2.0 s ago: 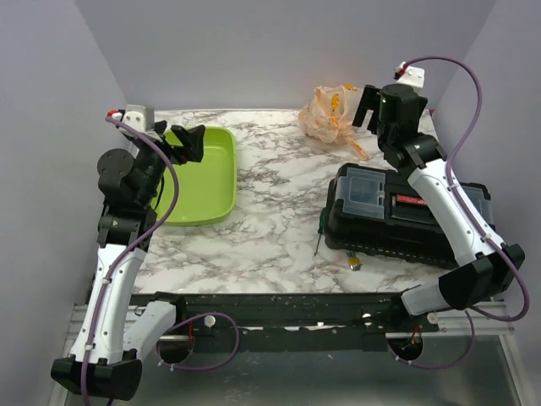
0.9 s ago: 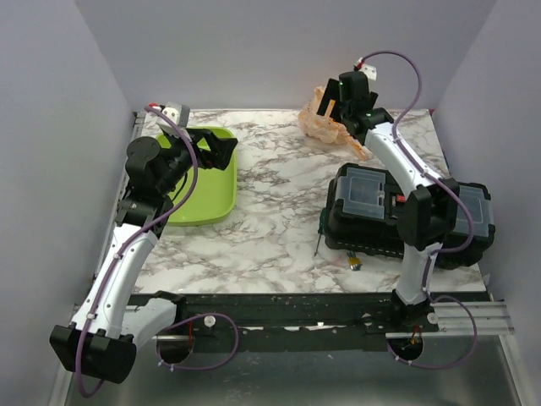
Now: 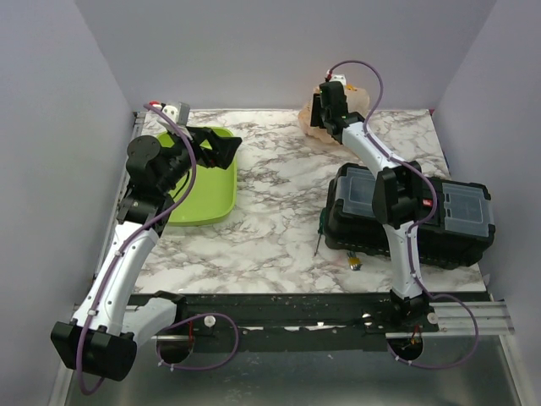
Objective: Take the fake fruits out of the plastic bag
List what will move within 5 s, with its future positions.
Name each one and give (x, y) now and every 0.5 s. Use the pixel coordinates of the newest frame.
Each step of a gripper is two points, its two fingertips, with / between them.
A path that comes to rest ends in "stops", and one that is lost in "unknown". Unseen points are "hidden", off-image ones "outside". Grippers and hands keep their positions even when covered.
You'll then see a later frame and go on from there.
peach plastic bag: (333, 117) (331, 119) (298, 145) (280, 170) (275, 183) (275, 184) (275, 184) (274, 185) (278, 189) (281, 194) (277, 195)
robot's left gripper: (213, 129)/(240, 137) (219, 131)/(245, 139) (227, 135)/(250, 143) (232, 138)/(254, 145) (235, 141)/(256, 147) (234, 143)/(256, 149) (239, 145)/(260, 149) (243, 147)/(263, 150) (258, 157)/(276, 163) (251, 202)/(267, 209) (250, 194)/(268, 195)
robot's right gripper: (316, 119)/(330, 120) (310, 124)/(312, 124) (280, 138)/(280, 138) (270, 181)/(270, 181) (273, 178)/(288, 178) (284, 177)/(302, 181) (285, 189)/(293, 192) (285, 194)/(285, 194) (283, 190)/(283, 190) stops

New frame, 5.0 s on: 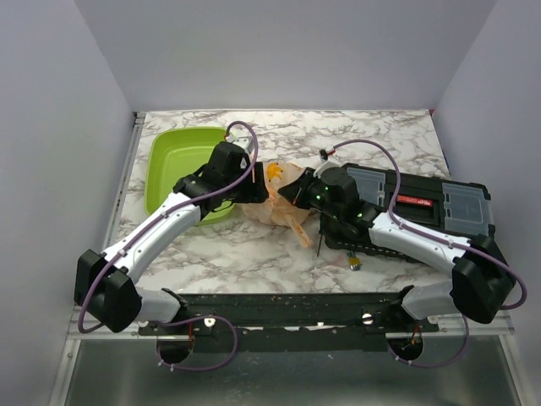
peach plastic bag: (277, 195) (276, 193) (276, 197) (278, 197) (278, 197) (279, 201) (278, 204) (279, 207) (281, 209) stops
robot's left gripper: (251, 194)/(268, 195) (252, 185)/(252, 185) (253, 191)/(253, 191) (257, 192)/(257, 192) (258, 193)/(258, 193) (259, 194)/(259, 194) (258, 196)/(258, 196) (253, 195)/(253, 195) (254, 189)/(269, 201) (264, 199)/(271, 221) (275, 193)/(277, 210)
robot's right gripper: (279, 190)/(279, 190) (291, 196)/(291, 196) (293, 206)/(298, 204) (284, 214)/(298, 204) (277, 214)/(288, 206) (278, 222)/(282, 219) (288, 224)/(288, 224) (290, 230)/(290, 230) stops

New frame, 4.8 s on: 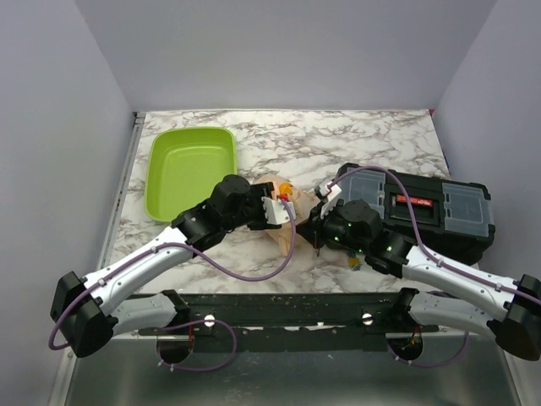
peach plastic bag: (284, 210) (286, 210) (287, 208) (286, 205) (280, 197) (282, 199) (282, 200) (281, 199) (280, 199) (282, 199) (282, 193)
robot's left gripper: (271, 191)/(275, 212) (278, 202)/(279, 203) (281, 195)/(281, 196) (280, 176)/(281, 176) (272, 173)/(272, 173) (274, 176)/(274, 177) (273, 178)/(273, 178) (271, 175)/(271, 175) (263, 170)/(263, 170) (257, 167)/(257, 167) (248, 163)/(248, 163)
robot's right gripper: (293, 228)/(293, 228) (293, 227)/(293, 227) (295, 221)/(295, 221) (292, 225)/(292, 225) (288, 225)/(289, 224) (278, 202)/(292, 199) (268, 197)/(273, 196) (280, 205)/(280, 205) (285, 240)/(285, 240) (292, 250)/(292, 250) (301, 245)/(301, 245)

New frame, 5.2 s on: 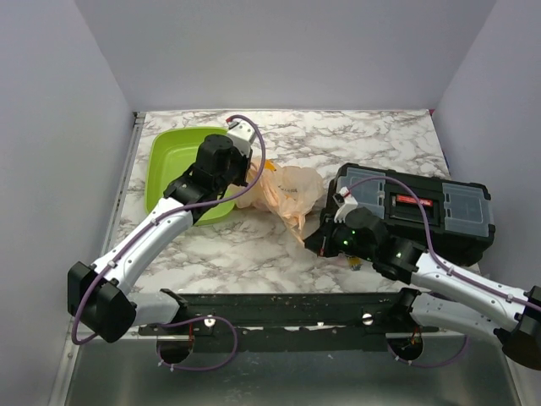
peach plastic bag: (281, 191) (280, 189) (279, 189) (281, 190) (281, 194) (281, 198) (281, 198) (278, 196) (268, 180) (266, 167) (271, 181)
yellow fake mango: hidden hidden hidden hidden hidden (276, 192) hidden hidden (279, 187) (278, 181) (279, 189)
dark purple fake fruit: hidden hidden hidden hidden hidden hidden hidden hidden (293, 198) hidden (287, 207)
robot's left gripper: (248, 163)/(248, 164) (251, 160)/(251, 160) (251, 159)/(251, 159) (252, 160)/(254, 161) (239, 170)/(260, 182) (275, 184)/(286, 211) (287, 180)/(290, 186) (271, 164)/(271, 164) (238, 116)/(238, 116) (242, 66)/(242, 66) (248, 95)/(250, 95)
robot's right gripper: (302, 243)/(302, 243) (299, 206)/(312, 204) (279, 197)/(303, 190) (307, 206)/(307, 206) (302, 208)/(302, 208) (302, 208)/(302, 208) (302, 208)/(302, 208) (302, 209)/(302, 209) (301, 190)/(301, 190) (302, 171)/(302, 171) (294, 201)/(294, 201)

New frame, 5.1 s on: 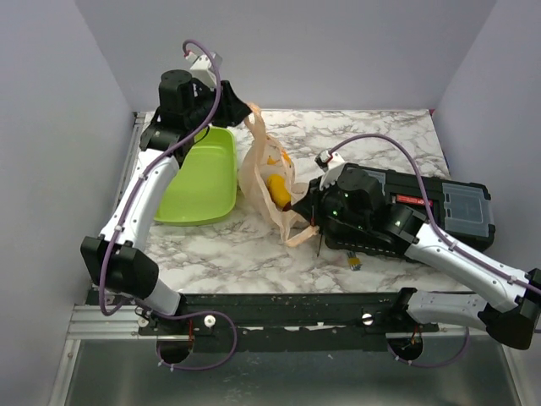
peach plastic bag: (272, 184) (276, 189) (277, 191) (276, 203) (275, 207) (275, 211) (274, 213) (275, 218) (275, 222) stops
yellow fake mango: (279, 190) (280, 190) (278, 190) (275, 186) hidden hidden hidden hidden (281, 202) (276, 199) (276, 199)
red fake grapes: hidden (265, 192) (265, 192) (263, 197) hidden hidden (264, 206) (265, 210) (264, 211) stops
dark purple fake fruit: (287, 207) (290, 209) (288, 210) hidden hidden hidden hidden hidden (295, 217) stops
robot's left gripper: (242, 107)/(250, 108) (216, 166)/(241, 175) (246, 190)/(270, 194) (248, 208)/(252, 209) (250, 221)/(250, 221) (255, 221)/(256, 221) (253, 218)/(253, 218) (244, 231)/(244, 231) (233, 241)/(246, 241) (236, 233)/(243, 253) (284, 228)/(288, 238)
robot's right gripper: (294, 206)/(294, 206) (302, 208)/(308, 205) (297, 216)/(319, 209) (285, 203)/(313, 192) (268, 201)/(296, 191) (262, 213)/(291, 204) (255, 219)/(284, 209) (311, 212)/(311, 212) (303, 215)/(303, 215) (297, 216)/(297, 216) (298, 214)/(298, 214)

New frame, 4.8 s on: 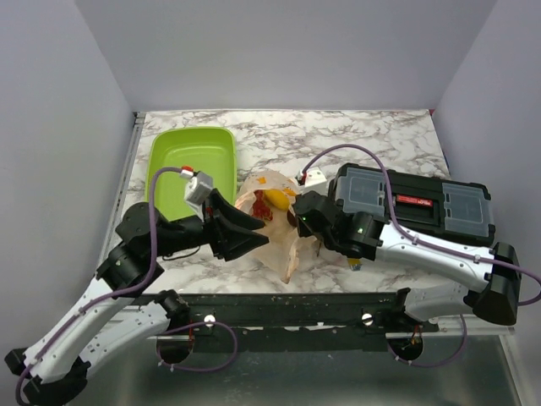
robot's left gripper: (266, 224)/(270, 237) (274, 231)/(281, 236) (274, 232)/(283, 235) (263, 219)/(282, 227) (263, 229)/(276, 249) (260, 228)/(275, 236) (255, 227)/(270, 237) (267, 225)/(274, 227) (267, 215)/(283, 216) (262, 205)/(281, 203) (277, 196)/(278, 196)
robot's right gripper: (297, 215)/(297, 215) (310, 225)/(310, 225) (307, 230)/(307, 230) (289, 230)/(304, 224) (268, 201)/(283, 197) (273, 203)/(285, 199) (271, 213)/(288, 206) (278, 210)/(278, 210) (287, 217)/(287, 217) (289, 221)/(289, 221) (292, 225)/(292, 225)

